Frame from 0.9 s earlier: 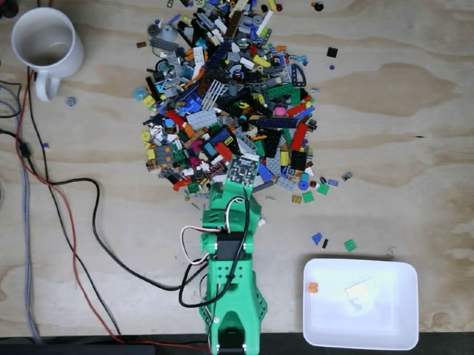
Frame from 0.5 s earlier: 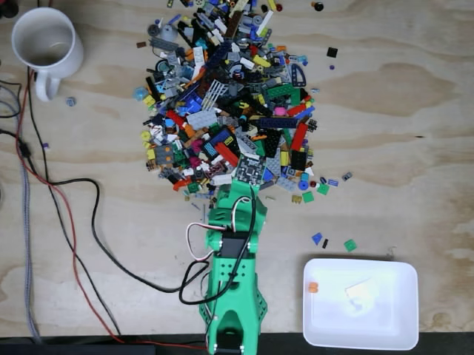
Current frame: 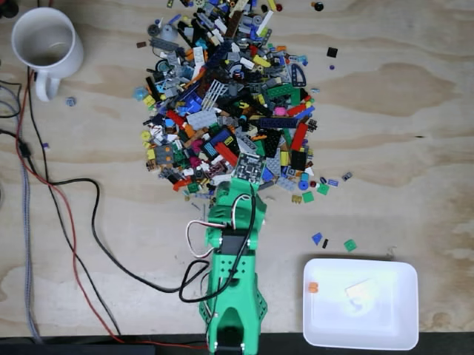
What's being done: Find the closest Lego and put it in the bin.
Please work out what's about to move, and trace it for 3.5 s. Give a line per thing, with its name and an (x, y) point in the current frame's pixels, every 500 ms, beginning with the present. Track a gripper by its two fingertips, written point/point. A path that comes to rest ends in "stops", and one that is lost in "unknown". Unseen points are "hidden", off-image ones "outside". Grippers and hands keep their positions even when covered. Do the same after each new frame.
gripper: (242, 192)/(228, 185) (173, 188)/(159, 185) (160, 173)/(145, 170) (161, 173)/(149, 171) (162, 169)/(156, 168) (182, 164)/(175, 162) (340, 219)/(336, 212) (376, 324)/(374, 313)

